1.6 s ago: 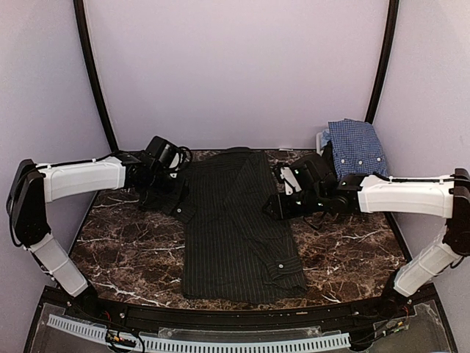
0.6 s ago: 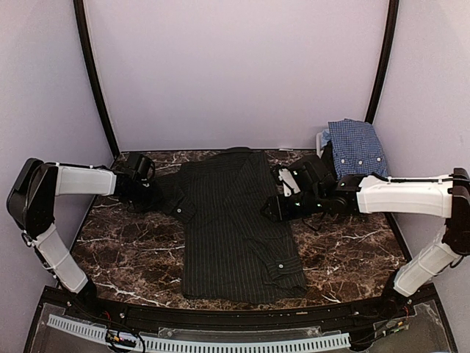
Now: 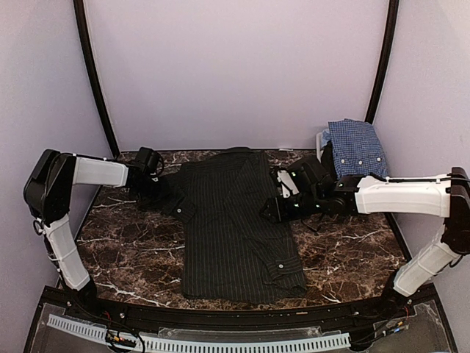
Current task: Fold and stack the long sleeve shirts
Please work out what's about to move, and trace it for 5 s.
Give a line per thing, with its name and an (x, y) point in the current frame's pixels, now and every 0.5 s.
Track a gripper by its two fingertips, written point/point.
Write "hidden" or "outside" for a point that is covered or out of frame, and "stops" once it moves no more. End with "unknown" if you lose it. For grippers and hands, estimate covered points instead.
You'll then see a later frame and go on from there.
robot's left gripper: (161, 200)/(171, 195) (165, 206)/(174, 202) (170, 205)/(171, 204) (170, 203)/(174, 201) (164, 212)/(171, 210) (166, 213)/(170, 211) (172, 206)/(173, 206) (178, 196)/(178, 196) (178, 193)/(178, 193) (174, 188)/(178, 185) (160, 200)/(167, 194)
robot's right gripper: (260, 214)/(273, 212) (260, 214)/(272, 212) (250, 216)/(263, 213) (220, 213)/(233, 208) (213, 211)/(227, 206) (215, 214)/(230, 208) (203, 206)/(218, 198) (177, 217)/(196, 205) (174, 208)/(189, 198) (184, 200)/(185, 200) (192, 173)/(192, 173)

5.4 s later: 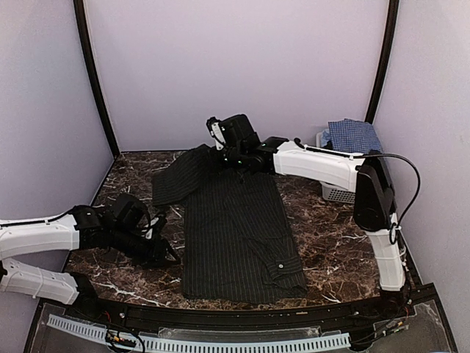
black pinstriped long sleeve shirt: (232, 226) (232, 225) (231, 224) (229, 220) (238, 214) (248, 211) (250, 210) (251, 208) (252, 207) (251, 213) (250, 219)
robot's left gripper: (171, 266)/(180, 263) (178, 295)/(186, 294) (179, 288)/(179, 288) (169, 279)/(169, 279) (191, 277)/(192, 277) (208, 280)/(209, 280) (214, 281)/(214, 281) (227, 280)/(227, 280) (237, 279)/(237, 279) (246, 280)/(246, 280) (236, 289)/(244, 291)
robot's right gripper: (210, 157)/(210, 157) (214, 153)/(214, 153) (222, 147)/(222, 147) (237, 132)/(237, 132) (285, 103)/(285, 103) (316, 105)/(316, 105) (321, 100)/(321, 100) (319, 90)/(319, 90) (321, 84)/(321, 84) (322, 89)/(322, 89) (312, 130)/(312, 130)

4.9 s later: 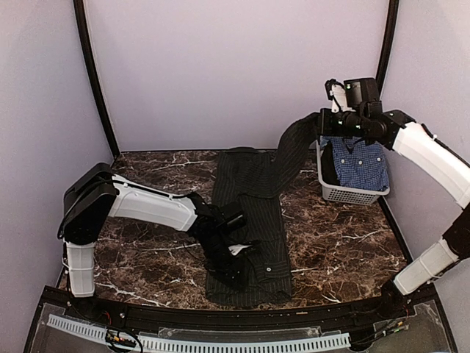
black pinstriped long sleeve shirt: (250, 218) (249, 223) (248, 226) (244, 226) (241, 225) stops
robot's left gripper: (238, 290)/(242, 290) (239, 261)/(251, 262) (229, 177)/(239, 175) (223, 176)/(230, 173) (213, 173)/(219, 169) (213, 174)/(220, 169) (212, 163)/(221, 157) (196, 181)/(206, 175) (194, 185)/(203, 179) stops
robot's right gripper: (315, 122)/(316, 122) (306, 136)/(306, 136) (295, 151)/(295, 151) (281, 161)/(281, 161) (255, 200)/(255, 200) (228, 241)/(230, 240) (224, 235)/(239, 227) (254, 199)/(265, 200) (253, 205)/(261, 208) (251, 210)/(259, 214) (249, 209)/(255, 213)

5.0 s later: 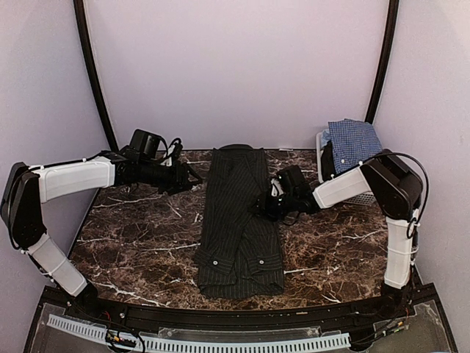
robot's left gripper: (192, 187)/(202, 181) (192, 187)/(202, 181) (192, 188)/(202, 183) (191, 212)/(201, 207) (189, 239)/(200, 236) (194, 254)/(203, 253) (200, 258)/(200, 258) (210, 252)/(210, 252) (203, 260)/(205, 260) (197, 246)/(205, 246) (197, 201)/(207, 199)
robot's right gripper: (249, 209)/(255, 213) (250, 205)/(250, 205) (257, 201)/(257, 201) (256, 198)/(262, 201) (248, 205)/(255, 208) (249, 206)/(253, 208) (251, 204)/(251, 204) (257, 200)/(257, 200) (259, 209)/(266, 211) (252, 187)/(257, 187) (249, 189)/(253, 190)

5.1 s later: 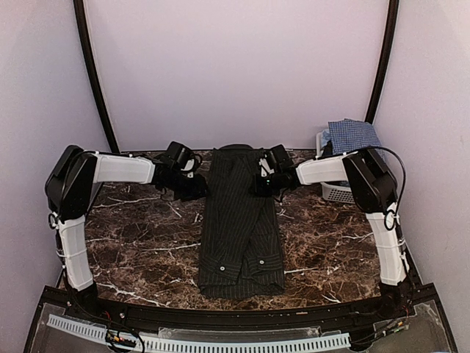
black pinstriped long sleeve shirt: (240, 226) (240, 225) (235, 223) (221, 218) stops
robot's left gripper: (200, 197)/(210, 195) (204, 193)/(210, 192) (200, 191)/(200, 191) (189, 184)/(197, 180) (174, 211)/(183, 207) (176, 239)/(183, 236) (175, 244)/(182, 241) (174, 251)/(182, 248) (176, 258)/(184, 255) (183, 260)/(189, 257) (188, 264)/(188, 264)
robot's right gripper: (249, 191)/(253, 191) (247, 188)/(253, 189) (248, 183)/(256, 184) (254, 195)/(264, 196) (257, 229)/(265, 229) (241, 253)/(246, 252) (243, 276)/(248, 275) (249, 262)/(259, 261) (253, 260)/(263, 261) (252, 259)/(260, 261) (255, 258)/(255, 258)

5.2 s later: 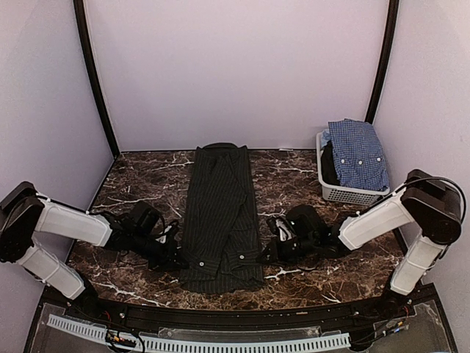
black pinstriped long sleeve shirt: (222, 222) (221, 212) (222, 196) (223, 194) (225, 203) (226, 208) stops
robot's left gripper: (188, 267)/(188, 267) (192, 248)/(192, 248) (195, 198)/(195, 198) (197, 208)/(197, 207) (193, 227)/(193, 227) (193, 221)/(197, 214) (195, 216)/(203, 206) (194, 218)/(203, 207) (195, 218)/(203, 208) (194, 219)/(204, 206) (188, 212)/(200, 199)
robot's right gripper: (257, 260)/(257, 260) (253, 243)/(253, 243) (246, 191)/(246, 191) (247, 200)/(247, 200) (253, 223)/(253, 223) (253, 219)/(259, 221) (254, 207)/(266, 210) (239, 228)/(247, 225) (222, 241)/(224, 241) (219, 213)/(222, 212) (220, 197)/(227, 197)

